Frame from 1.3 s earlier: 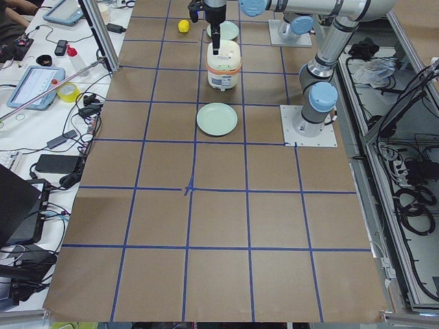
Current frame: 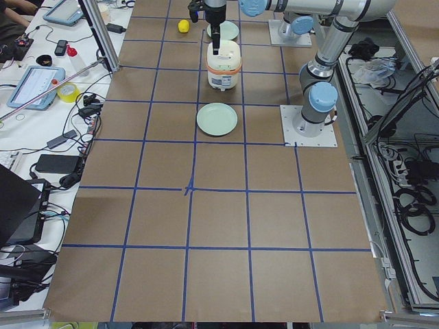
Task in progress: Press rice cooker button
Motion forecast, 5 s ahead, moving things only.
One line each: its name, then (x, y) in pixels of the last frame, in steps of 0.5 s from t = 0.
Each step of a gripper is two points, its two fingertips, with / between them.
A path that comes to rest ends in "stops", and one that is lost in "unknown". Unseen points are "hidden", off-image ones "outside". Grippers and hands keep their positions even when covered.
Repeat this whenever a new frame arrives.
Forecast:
white rice cooker lid: (224, 53) (224, 53) (224, 53) (224, 53) (224, 53) (224, 53) (224, 53) (224, 53) (224, 51) (225, 43) (225, 43)
right black gripper: outside outside outside (219, 28)/(219, 26) (221, 38)/(221, 36) (222, 41)/(222, 40) (222, 42)/(222, 40) (221, 40)/(221, 39) (220, 36)/(220, 35) (218, 18)/(218, 16) outside

